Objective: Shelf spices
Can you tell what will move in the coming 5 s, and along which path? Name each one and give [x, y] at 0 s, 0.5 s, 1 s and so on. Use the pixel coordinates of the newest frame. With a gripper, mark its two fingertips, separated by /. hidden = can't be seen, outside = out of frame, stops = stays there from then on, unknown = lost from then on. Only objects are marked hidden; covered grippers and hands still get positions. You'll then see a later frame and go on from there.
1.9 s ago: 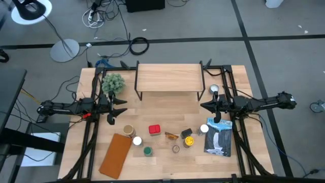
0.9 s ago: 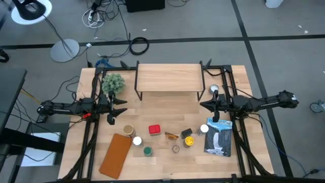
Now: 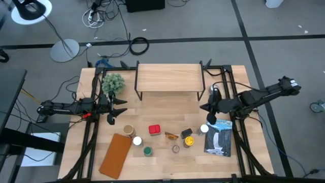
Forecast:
robot's right gripper: [200, 108]/[200, 108] [213, 108]/[213, 108] [210, 116]/[211, 115] [201, 122]/[207, 119] [198, 133]/[207, 129] [198, 132]/[207, 128] [200, 131]/[208, 127] [201, 131]/[209, 128] [201, 131]/[209, 128] [200, 132]/[208, 129] [197, 132]/[210, 129]

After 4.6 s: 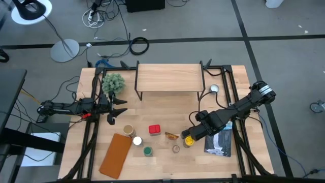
robot's right gripper: [200, 132]/[209, 129] [197, 133]/[210, 129] [199, 131]/[212, 129] [198, 133]/[210, 131] [198, 133]/[207, 132] [198, 132]/[204, 129] [203, 106]/[208, 102] [202, 79]/[205, 73] [196, 66]/[197, 60] [195, 69]/[194, 64] [197, 73]/[197, 67]

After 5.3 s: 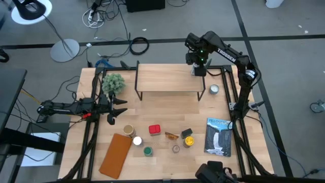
robot's right gripper: [197, 74]/[196, 66] [199, 71]/[199, 63] [200, 67]/[205, 61] [195, 77]/[199, 74] [181, 100]/[185, 95] [156, 112]/[158, 105] [147, 120]/[147, 113] [150, 123]/[150, 115] [154, 132]/[153, 122] [152, 134]/[151, 124] [152, 138]/[153, 129]

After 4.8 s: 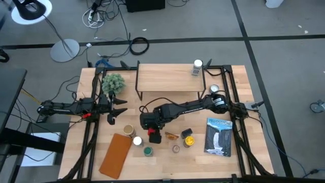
robot's right gripper: [152, 137]/[153, 127] [153, 136]/[154, 126] [154, 138]/[156, 128] [154, 131]/[156, 121] [153, 127]/[155, 117] [153, 127]/[155, 118] [153, 130]/[155, 119] [153, 130]/[154, 118] [152, 129]/[153, 116] [152, 127]/[154, 115] [157, 128]/[160, 116]

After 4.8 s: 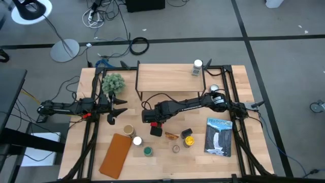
red-lidded spice container: [156, 127] [158, 124] [159, 118] [163, 101] [170, 78] [176, 66] stops
robot's right gripper: [155, 128]/[158, 116] [156, 127]/[158, 118] [159, 122]/[160, 115] [162, 103]/[164, 96] [170, 79]/[171, 73] [176, 70]/[176, 64] [176, 70]/[176, 63] [177, 68]/[178, 61] [176, 69]/[176, 61] [177, 68]/[177, 60] [179, 71]/[181, 63]

